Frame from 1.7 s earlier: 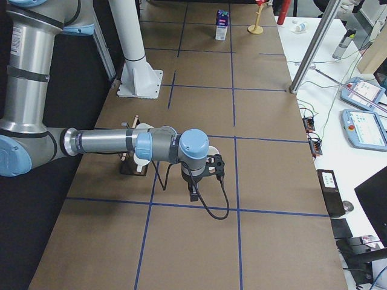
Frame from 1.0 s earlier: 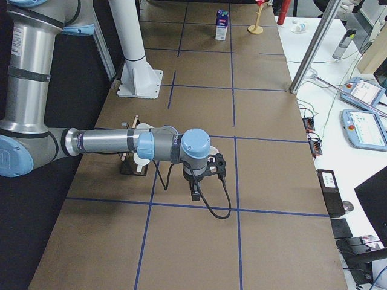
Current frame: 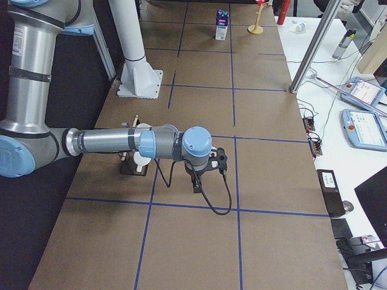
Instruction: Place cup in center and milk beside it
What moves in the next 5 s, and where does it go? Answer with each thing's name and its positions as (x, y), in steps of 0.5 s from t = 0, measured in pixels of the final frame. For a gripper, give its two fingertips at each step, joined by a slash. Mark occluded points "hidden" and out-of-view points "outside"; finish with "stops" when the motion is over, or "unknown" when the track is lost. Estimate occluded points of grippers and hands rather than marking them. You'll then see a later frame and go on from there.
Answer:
white cup: (209, 158) (209, 158) (209, 158) (209, 158) (209, 139) (212, 111) (219, 93) (222, 85) stops
robot's left gripper: outside outside outside outside outside outside outside outside outside outside (221, 3)/(220, 8)
robot's right gripper: (194, 166)/(197, 187) (201, 152)/(202, 170) (209, 151)/(209, 168) (208, 156)/(208, 171) (208, 153)/(208, 155) (209, 108)/(209, 109) (217, 86)/(216, 87) (220, 88)/(219, 89) (221, 80)/(218, 87) (223, 84)/(220, 96) (217, 97)/(214, 111)

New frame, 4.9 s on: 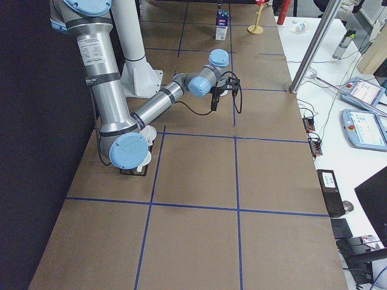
blue and white milk carton: (222, 25) (222, 25) (222, 25) (222, 25) (223, 29) (225, 33) (224, 42) (223, 54) (222, 65) (222, 69) (223, 69)
robot's left gripper: (220, 2)/(219, 7) (225, 7)/(224, 12) (224, 10)/(223, 16) (222, 14)/(221, 19) (224, 16)/(223, 21) (229, 19)/(229, 21) (220, 46)/(220, 49) (221, 55)/(222, 58) (223, 58)/(223, 61) (224, 60)/(224, 64) (224, 59)/(225, 65)
robot's right gripper: (218, 96)/(215, 110) (216, 100)/(213, 113) (216, 100)/(213, 114) (216, 100)/(213, 114) (215, 100)/(212, 114) (215, 102)/(212, 116) (211, 117)/(210, 132) (210, 120)/(208, 136) stops

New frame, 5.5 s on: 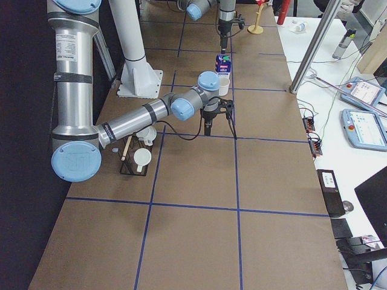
robot's left gripper: (222, 45)/(223, 53) (222, 31)/(221, 38) (222, 9)/(219, 15) outside outside outside outside outside stops
robot's right gripper: (210, 119)/(208, 135) (210, 122)/(209, 138) (210, 140)/(210, 159) (206, 159)/(209, 179) (204, 163)/(207, 184) (200, 170)/(202, 191) (198, 174)/(202, 195) (200, 176)/(203, 197) stops

